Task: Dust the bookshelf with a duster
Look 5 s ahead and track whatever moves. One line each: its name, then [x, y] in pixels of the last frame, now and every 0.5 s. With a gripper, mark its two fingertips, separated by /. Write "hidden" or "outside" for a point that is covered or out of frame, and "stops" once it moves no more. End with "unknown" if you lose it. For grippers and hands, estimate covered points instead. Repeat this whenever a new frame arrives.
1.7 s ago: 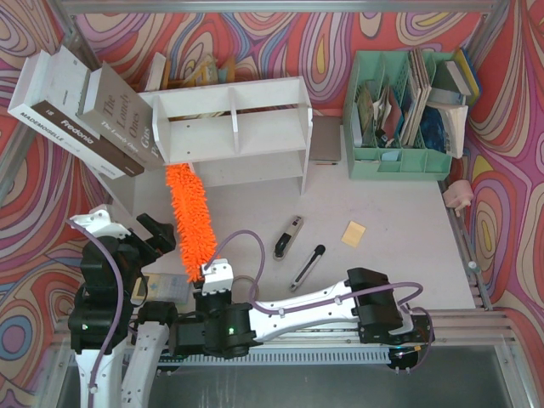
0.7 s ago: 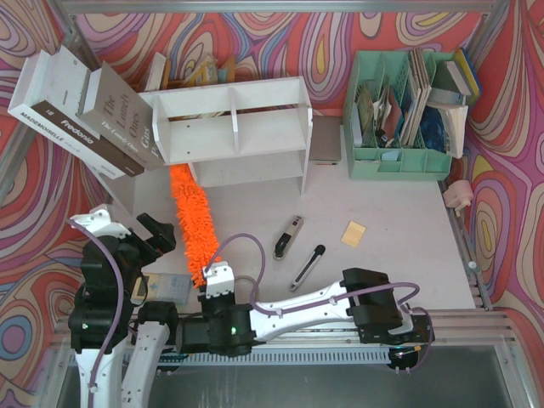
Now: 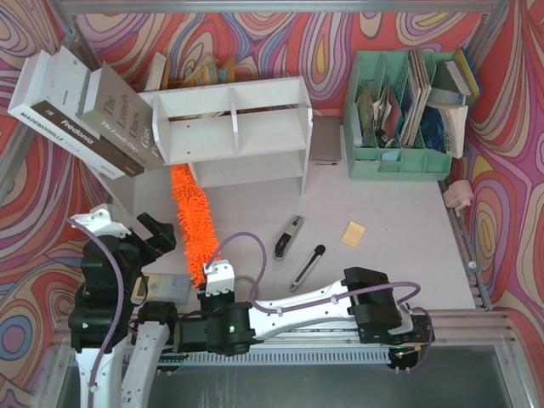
orange duster: [196, 231] [197, 231] [199, 231] [200, 232] [198, 234] [195, 234] [173, 243] [181, 240] [181, 240] [157, 248] [163, 246]
robot's right gripper: [207, 295]/[216, 293] [211, 297]/[219, 295] [206, 295]/[214, 293] [211, 296]/[219, 295] [209, 296]/[217, 294] [208, 292]/[216, 290] [191, 303]/[199, 299] [205, 296]/[213, 293] [204, 298]/[212, 294] [189, 302]/[198, 298] [209, 293]/[218, 290]

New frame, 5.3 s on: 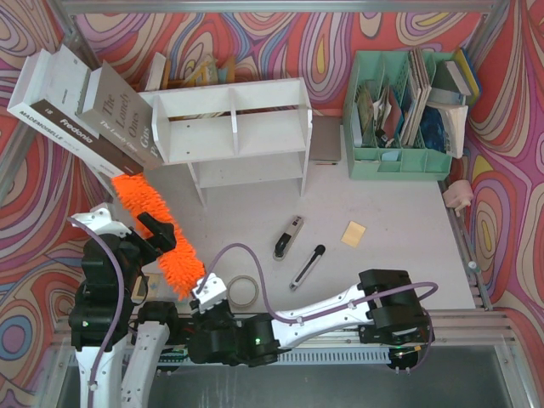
orange duster: [167, 245] [153, 237] [166, 248] [159, 241] [159, 243] [163, 244] [159, 228] [160, 229] [159, 227] [158, 223] [163, 230]
robot's right gripper: [194, 301]/[202, 296] [184, 299]/[192, 294] [195, 302]/[203, 298] [189, 297]/[197, 293] [187, 302]/[195, 298] [195, 298]/[203, 294] [184, 284]/[192, 280] [184, 285]/[192, 281] [187, 285]/[195, 281] [178, 275]/[186, 272] [188, 287]/[196, 283]

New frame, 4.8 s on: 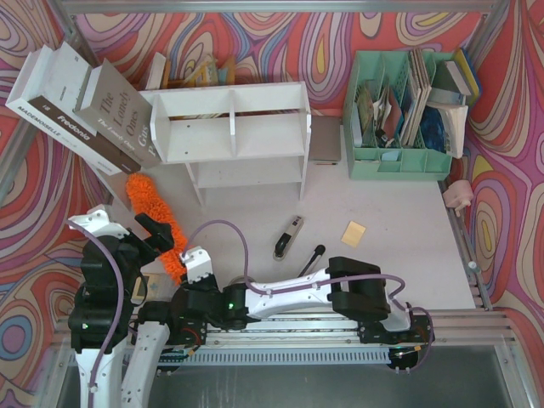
orange duster: [164, 234] [162, 223] [163, 223] [165, 227] [164, 232] [169, 243] [172, 244] [170, 251] [152, 253] [160, 249] [168, 246]
robot's right gripper: [189, 288]/[196, 284] [181, 269]/[189, 266] [191, 284]/[199, 280] [186, 275]/[193, 271] [197, 289]/[205, 285] [201, 297]/[208, 292] [212, 300]/[219, 294] [220, 304]/[226, 298] [211, 294]/[216, 286] [210, 269]/[215, 262] [220, 284]/[224, 277]

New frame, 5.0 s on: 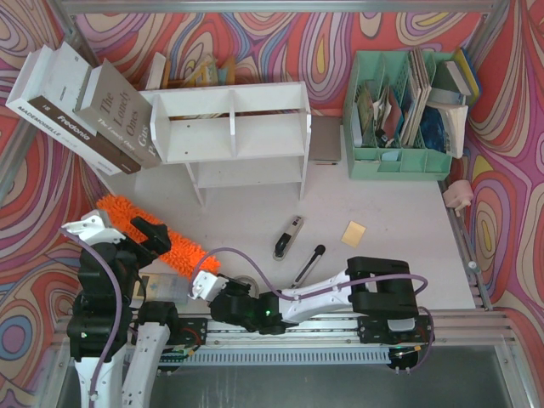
orange duster: [168, 247] [151, 225] [166, 244] [183, 248] [211, 245] [230, 222] [249, 181] [282, 156] [315, 135] [321, 146] [319, 168]
robot's right gripper: [220, 284]/[225, 277] [214, 274]/[218, 267] [218, 285]/[222, 278] [237, 289]/[241, 282] [270, 291]/[274, 284] [296, 280]/[301, 272] [314, 251]/[321, 243] [330, 215]/[340, 213] [330, 205]/[339, 204] [332, 215]/[340, 214] [320, 239]/[327, 238]

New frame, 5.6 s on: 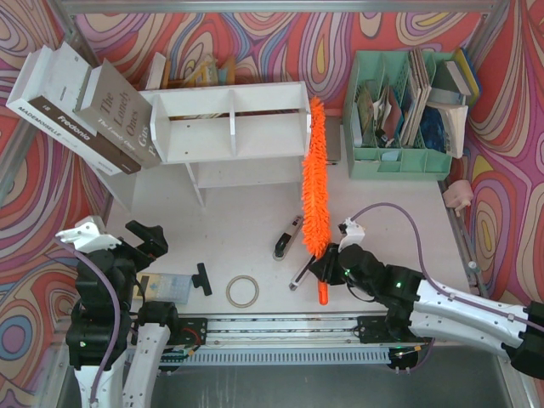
orange duster: [315, 196] [320, 197] [324, 199] [323, 200] [320, 213] [327, 189] [324, 195] [322, 197] [326, 156] [302, 145] [274, 147]
robot's left gripper: [129, 242]/[159, 227] [129, 242]/[159, 227] [129, 242]/[159, 227] [129, 242]/[159, 227] [129, 242]/[159, 227] [129, 242]/[159, 227] [129, 242]/[159, 227] [129, 242]/[159, 227] [130, 242]/[159, 226] [143, 234]/[171, 218] [145, 204]/[169, 188]
robot's right gripper: [310, 268]/[316, 268] [317, 279]/[323, 279] [327, 242]/[335, 241] [328, 255]/[336, 254] [328, 271]/[335, 270] [334, 232]/[342, 231] [329, 257]/[337, 256] [326, 243]/[333, 242] [338, 208]/[346, 207] [343, 203]/[350, 200] [320, 222]/[326, 216]

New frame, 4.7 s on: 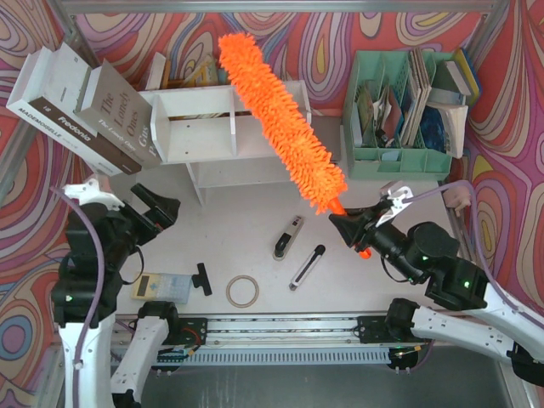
orange duster: [292, 140] [259, 152] [252, 154] [242, 155] [236, 161] [230, 167] [202, 185] [183, 206] [171, 218] [164, 225] [165, 234]
robot's left gripper: [151, 217]/[177, 201] [149, 199]/[170, 181] [185, 171]/[214, 158] [210, 152]/[236, 142] [234, 142]/[243, 138] [235, 157]/[235, 156] [211, 177]/[212, 177] [186, 200]/[186, 200] [176, 216]/[176, 216] [156, 218]/[156, 218] [161, 230]/[161, 229]
robot's right gripper: [330, 215]/[337, 210] [310, 221]/[316, 215] [303, 219]/[309, 213] [300, 222]/[305, 216] [304, 226]/[310, 220] [315, 231]/[322, 222] [325, 215]/[347, 201] [323, 212]/[346, 201] [312, 215]/[336, 204] [303, 218]/[326, 206] [299, 220]/[322, 209]

